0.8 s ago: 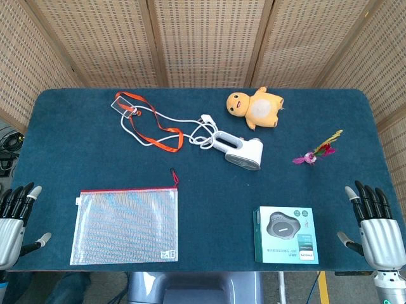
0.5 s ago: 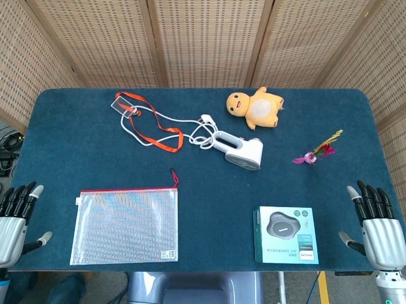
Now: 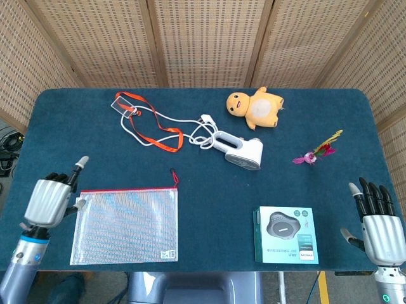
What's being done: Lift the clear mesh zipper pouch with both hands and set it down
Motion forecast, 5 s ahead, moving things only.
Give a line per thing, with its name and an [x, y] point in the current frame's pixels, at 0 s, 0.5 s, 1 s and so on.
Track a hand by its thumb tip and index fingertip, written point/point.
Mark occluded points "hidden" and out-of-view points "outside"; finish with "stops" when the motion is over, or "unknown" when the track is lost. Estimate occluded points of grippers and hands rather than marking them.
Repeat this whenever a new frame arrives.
clear mesh pouch with red zipper: [126, 226] [126, 226] [126, 226] [126, 226] [126, 226] [126, 226] [126, 226] [126, 226] [126, 226] [133, 221] [151, 213]
left robot hand: [84, 201]/[87, 158] [135, 182]/[143, 158] [165, 176]/[175, 162] [172, 177]/[181, 165] [174, 176]/[182, 165] [175, 174]/[182, 165] [177, 173]/[181, 166] [177, 173]/[181, 167] [179, 171]/[183, 165] [186, 169]/[191, 162] [197, 164]/[203, 158]
right robot hand: [342, 230]/[350, 184] [347, 227]/[355, 181] [350, 225]/[359, 180] [351, 225]/[360, 181] [351, 226]/[360, 181] [351, 226]/[360, 181] [350, 226]/[359, 181] [350, 227]/[358, 181] [347, 227]/[355, 182] [311, 214]/[306, 166] [259, 202]/[255, 159]

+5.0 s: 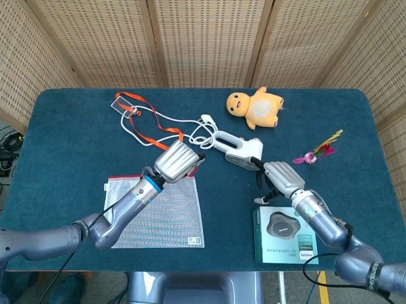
clear mesh pouch with red zipper: [152, 212] [160, 210] [162, 209] [162, 209] [164, 208] [167, 206] [171, 203] [178, 196] [182, 185] [187, 177] [187, 176]
left robot hand: [198, 164]/[204, 158] [207, 165]/[213, 158] [208, 165]/[214, 158] [208, 165]/[214, 159] [207, 164]/[213, 159] [203, 163]/[209, 157] [190, 159]/[196, 153] [167, 154]/[172, 147] [141, 149]/[146, 143] [121, 148]/[126, 140] [112, 148]/[116, 139]
right robot hand: [255, 201]/[251, 159] [221, 203]/[216, 177] [204, 196]/[207, 168] [201, 191]/[206, 171] [202, 186]/[205, 172] [205, 182]/[206, 170] [207, 177]/[208, 167] [212, 169]/[214, 158] [221, 158]/[224, 148] [228, 150]/[233, 140] [229, 149]/[235, 139]

